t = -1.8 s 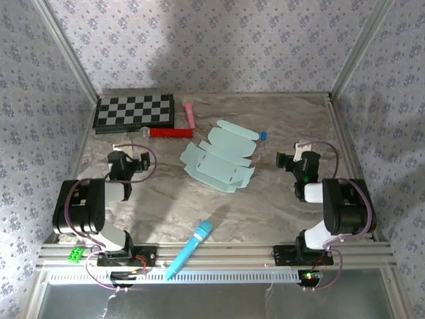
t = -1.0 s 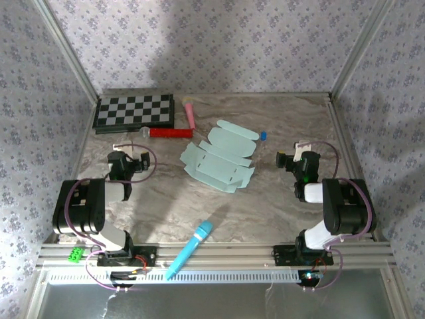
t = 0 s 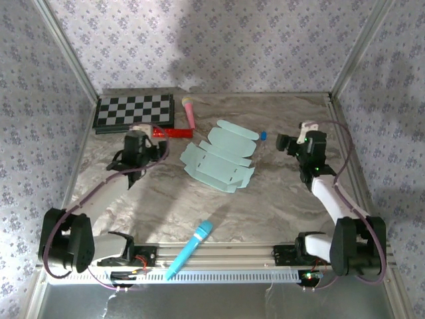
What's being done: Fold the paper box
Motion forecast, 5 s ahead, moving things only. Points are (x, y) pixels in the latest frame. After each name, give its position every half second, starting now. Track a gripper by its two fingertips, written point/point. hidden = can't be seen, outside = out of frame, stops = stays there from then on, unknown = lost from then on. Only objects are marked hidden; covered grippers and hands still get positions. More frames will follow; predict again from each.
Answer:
mint green paper box: (220, 158) (220, 158) (220, 158) (221, 163) (226, 165) (232, 165) (231, 166) (231, 168) (231, 169) (232, 171) (235, 171)
robot's left gripper: (142, 145)/(162, 143) (200, 159)/(201, 159) (206, 166)/(206, 166) (198, 171)/(198, 171) (202, 163)/(202, 163) (206, 157)/(210, 157) (211, 171)/(211, 171) (210, 166)/(210, 166) (217, 158)/(219, 158) (219, 154)/(224, 154) (218, 170)/(218, 170)
robot's right gripper: (282, 136)/(305, 138) (246, 142)/(251, 142) (239, 148)/(241, 148) (237, 161)/(239, 160) (241, 175)/(243, 175) (250, 163)/(252, 163) (255, 167)/(257, 168) (253, 180)/(255, 180) (240, 191)/(243, 191) (250, 175)/(252, 175) (254, 187)/(256, 187)

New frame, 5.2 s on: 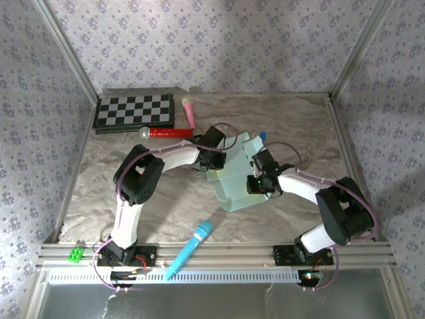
robot's left gripper: (220, 166)/(220, 166) (226, 164)/(227, 164) (209, 132)/(215, 132) (205, 133)/(215, 133) (207, 138)/(216, 137) (201, 138)/(213, 138) (204, 139)/(214, 139) (202, 140)/(215, 140) (205, 139)/(214, 140) (218, 140)/(226, 141) (218, 140)/(226, 141)
robot's right gripper: (249, 189)/(252, 189) (247, 187)/(250, 187) (243, 159)/(245, 159) (239, 158)/(239, 158) (236, 158)/(236, 158) stops

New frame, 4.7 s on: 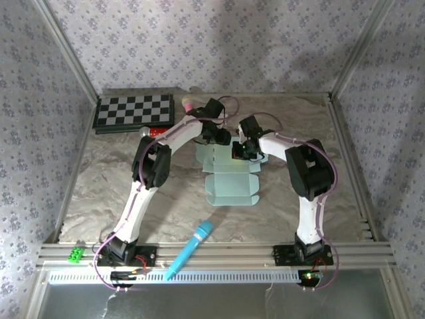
robot's left gripper: (218, 142)/(226, 143) (209, 136)/(219, 137) (193, 166)/(205, 165) (200, 167)/(210, 166) (204, 168)/(213, 167) (209, 166)/(217, 166) (214, 166)/(220, 167) (210, 159)/(220, 160) (228, 141)/(228, 141) (227, 149)/(227, 149) (227, 149)/(227, 149)
robot's right gripper: (234, 157)/(235, 157) (234, 157)/(235, 157) (234, 157)/(235, 157) (234, 157)/(234, 157) (234, 157)/(234, 157) (233, 157)/(233, 157) (232, 157)/(233, 157) (234, 162)/(234, 162) (251, 146)/(254, 147) (254, 141)/(262, 143) (253, 140)/(257, 141)

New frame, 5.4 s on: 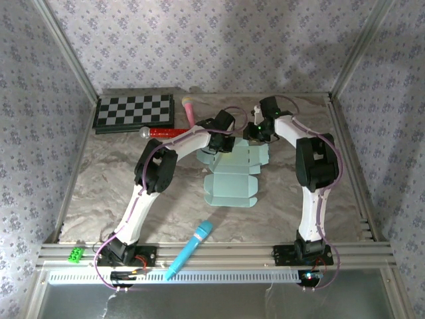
robot's left gripper: (227, 149)/(227, 149) (227, 149)/(227, 149) (227, 149)/(233, 151) (227, 170)/(227, 170) (226, 170)/(226, 170) (226, 170)/(226, 170) (226, 170)/(226, 170) (226, 163)/(231, 164) (220, 174)/(220, 174) (215, 178)/(215, 178) (210, 174)/(210, 174)
robot's right gripper: (245, 138)/(249, 139) (243, 140)/(246, 141) (257, 154)/(263, 156) (257, 173)/(266, 175) (255, 172)/(261, 174) (248, 168)/(252, 169) (241, 167)/(246, 168) (245, 156)/(253, 158) (238, 144)/(241, 144) (241, 158)/(244, 158) (243, 166)/(247, 166)

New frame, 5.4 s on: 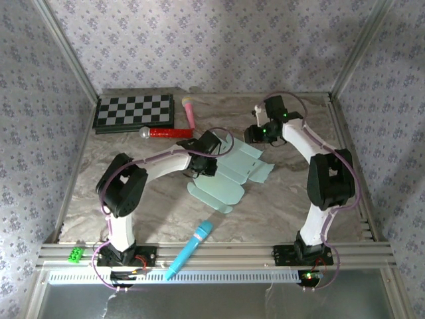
mint green paper box: (228, 170) (228, 170) (228, 170) (228, 170) (228, 170) (228, 168) (228, 166) (227, 162) stops
robot's left gripper: (208, 170)/(211, 171) (211, 173)/(211, 173) (210, 177)/(210, 177) (210, 177)/(210, 177) (210, 177)/(210, 177) (210, 177)/(210, 177) (205, 176)/(210, 177) (195, 178)/(197, 178) (201, 178)/(201, 178) (204, 178)/(205, 178) (180, 157)/(187, 155)
robot's right gripper: (247, 140)/(255, 139) (247, 142)/(256, 140) (245, 147)/(253, 144) (246, 150)/(253, 148) (247, 147)/(252, 145) (248, 146)/(249, 146) (249, 139)/(249, 138) (246, 132)/(246, 132) (238, 136)/(238, 136) (237, 141)/(237, 141) (236, 141)/(236, 141)

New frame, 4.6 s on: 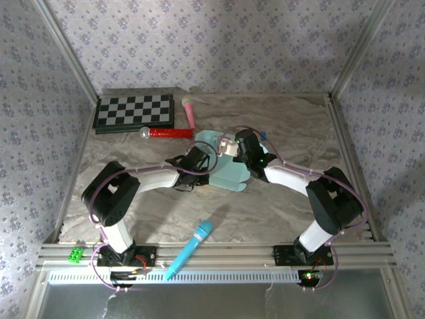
robot's left gripper: (203, 178)/(205, 178) (172, 155)/(178, 153) (168, 147)/(176, 144) (180, 143)/(192, 141) (186, 145)/(198, 145) (192, 149)/(201, 150) (197, 148)/(206, 149) (202, 147)/(210, 149) (205, 145)/(212, 147) (204, 142)/(212, 144) (208, 139)/(215, 142)

